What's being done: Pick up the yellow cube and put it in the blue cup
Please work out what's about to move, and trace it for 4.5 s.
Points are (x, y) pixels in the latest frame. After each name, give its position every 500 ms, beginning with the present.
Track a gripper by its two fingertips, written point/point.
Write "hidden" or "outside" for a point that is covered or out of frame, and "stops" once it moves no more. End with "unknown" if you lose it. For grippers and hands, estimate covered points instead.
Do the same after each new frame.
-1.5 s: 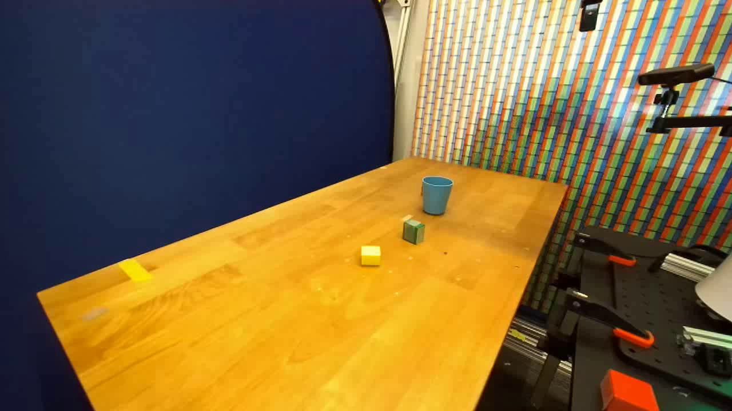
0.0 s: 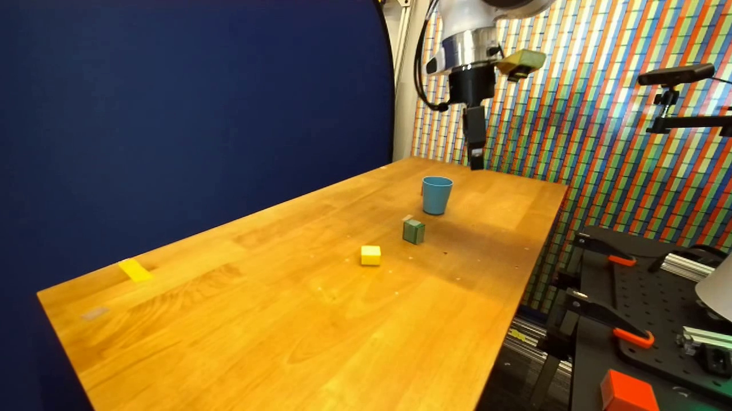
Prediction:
yellow cube: (371, 256) (371, 256) (371, 256) (370, 256) (370, 256) (370, 255) (375, 226) (382, 196) (413, 151) (440, 158)
gripper: (474, 160)/(478, 169) (433, 215)/(443, 231) (412, 238)/(425, 258) (392, 253)/(405, 275) (379, 255)/(393, 278) (374, 258)/(383, 274) (374, 257)/(378, 267) (387, 193)/(387, 201) (424, 148)/(420, 154) (450, 158)/(446, 165)

